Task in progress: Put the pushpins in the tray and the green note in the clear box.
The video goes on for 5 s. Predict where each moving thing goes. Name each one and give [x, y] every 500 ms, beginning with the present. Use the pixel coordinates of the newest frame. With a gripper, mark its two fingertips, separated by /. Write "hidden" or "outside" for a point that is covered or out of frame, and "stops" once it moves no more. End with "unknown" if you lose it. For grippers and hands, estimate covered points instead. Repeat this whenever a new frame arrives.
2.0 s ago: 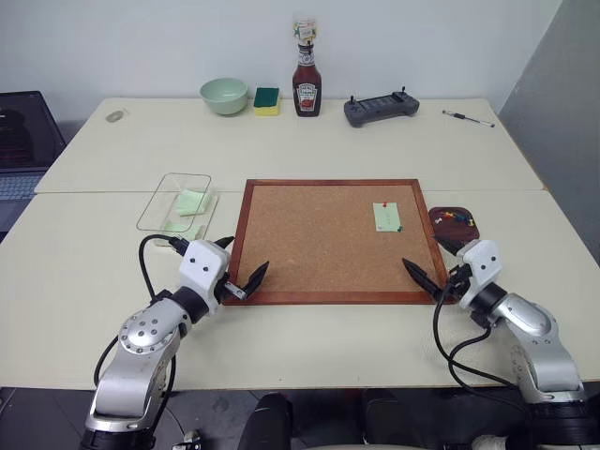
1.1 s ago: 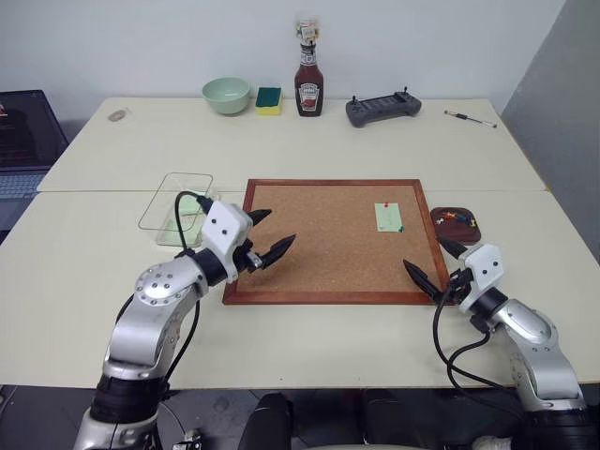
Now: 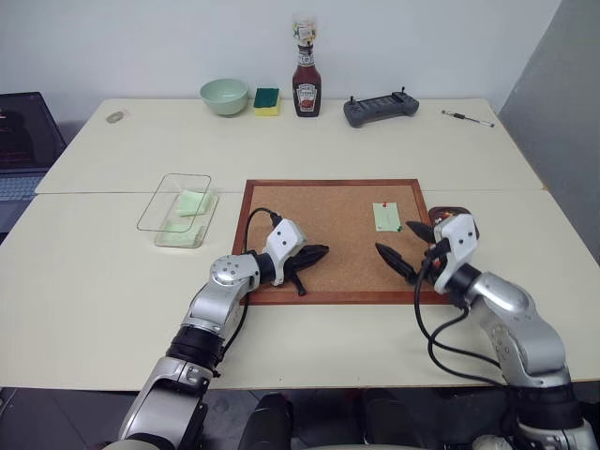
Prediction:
red pushpin: [385, 204] [388, 205] [386, 204] [385, 204] [384, 201] [383, 195] [388, 188] [437, 190] hidden hidden hidden
left gripper: [327, 247]/[329, 249] [331, 247]/[332, 250] [332, 250]/[333, 253] [333, 252]/[334, 254] [332, 253]/[333, 256] [332, 254]/[333, 257] [333, 255]/[334, 258] [337, 257]/[337, 260] stops
right gripper: [375, 243]/[406, 222] [367, 210]/[397, 194] [374, 207]/[391, 199] [383, 205]/[387, 202] [381, 202]/[386, 199] [381, 196]/[385, 194] [385, 189]/[390, 187] [434, 191]/[439, 188] [449, 229]/[453, 226] [447, 233]/[457, 226] [418, 237]/[439, 223]

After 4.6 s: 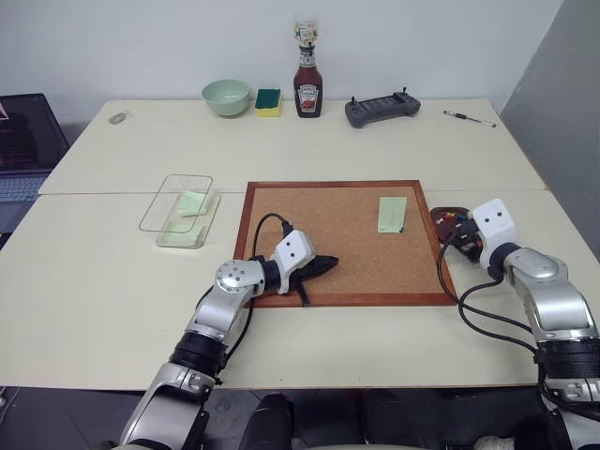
green pushpin: [402, 230] [402, 230] [402, 230] [401, 229] [400, 229] [408, 214] [439, 202] hidden [446, 223] hidden hidden
right gripper: [445, 235]/[460, 224] [411, 237]/[434, 223] [386, 238]/[411, 223] [392, 234]/[406, 224] [397, 230]/[401, 226] [405, 215]/[409, 212] [438, 209]/[441, 205] [444, 231]/[450, 226] [442, 228]/[457, 217] [407, 228]/[430, 211] [375, 230]/[393, 216]

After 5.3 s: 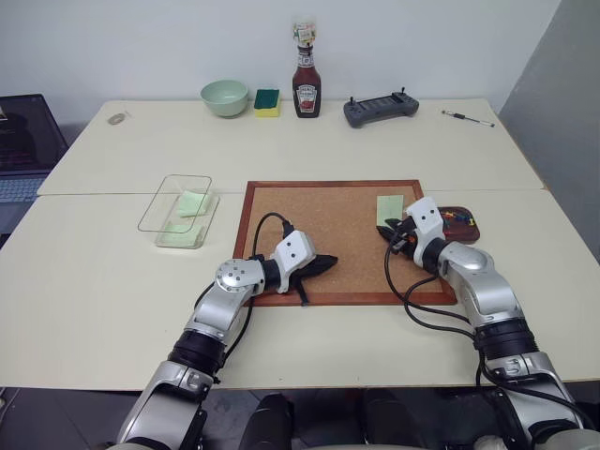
green paper note: [389, 214] [390, 214] [392, 200] [384, 201] [372, 208] [364, 212] [360, 214] [355, 213] [348, 215] [345, 212] [349, 217]
left gripper: [337, 257]/[338, 260] [337, 257]/[338, 260] [337, 256]/[338, 259] [328, 227]/[337, 242] [339, 195]/[361, 214] [350, 201]/[367, 214] [362, 213]/[368, 217] [359, 216]/[362, 218] [352, 216]/[355, 219] [349, 211]/[351, 214] [353, 216]/[356, 218]
right gripper: [376, 226]/[385, 219] [377, 226]/[380, 223] [376, 213]/[378, 210] [368, 216]/[370, 213] [357, 226]/[359, 223] [349, 232]/[351, 229] [346, 236]/[348, 233] [344, 233]/[346, 230] [364, 216]/[366, 210] [406, 204]/[409, 200] [431, 222]/[434, 218]

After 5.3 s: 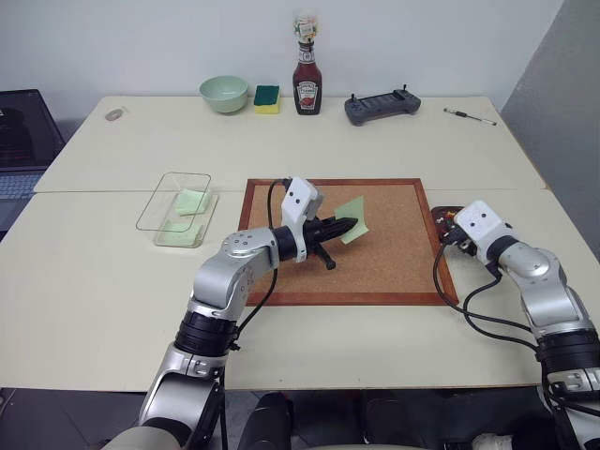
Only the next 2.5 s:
green paper note: [352, 220] [307, 214] [251, 205] [195, 197] [185, 203] [184, 207]
left gripper: [356, 218]/[358, 221] [312, 212]/[314, 214] [257, 203]/[260, 206] [202, 195]/[205, 197] [168, 193]/[185, 191] [166, 168]/[216, 167]
right gripper: [445, 233]/[449, 229] [406, 232]/[412, 215] [357, 232]/[365, 201] [307, 232]/[318, 187] [296, 236]/[306, 190] [304, 234]/[317, 190]

